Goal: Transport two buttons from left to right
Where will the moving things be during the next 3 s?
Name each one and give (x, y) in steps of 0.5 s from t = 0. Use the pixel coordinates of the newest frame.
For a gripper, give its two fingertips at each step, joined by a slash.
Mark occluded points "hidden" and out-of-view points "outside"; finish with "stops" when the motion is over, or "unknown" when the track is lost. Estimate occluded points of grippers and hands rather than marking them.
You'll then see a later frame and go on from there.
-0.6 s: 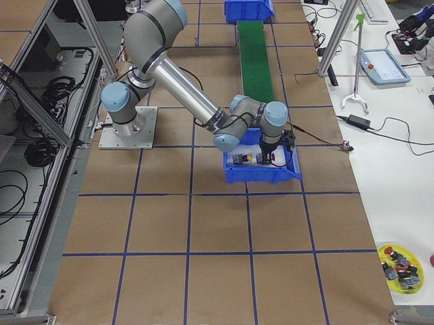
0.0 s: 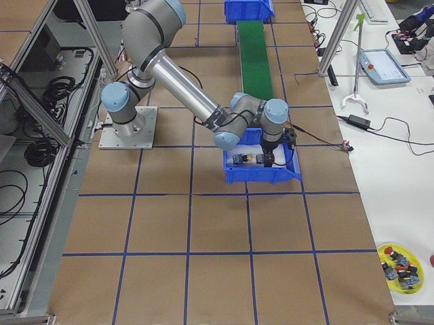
robot's right gripper: (265, 150)/(266, 167) (267, 137)/(267, 155) (259, 102)/(258, 118) (247, 57)/(245, 71) (238, 39)/(237, 52) stops

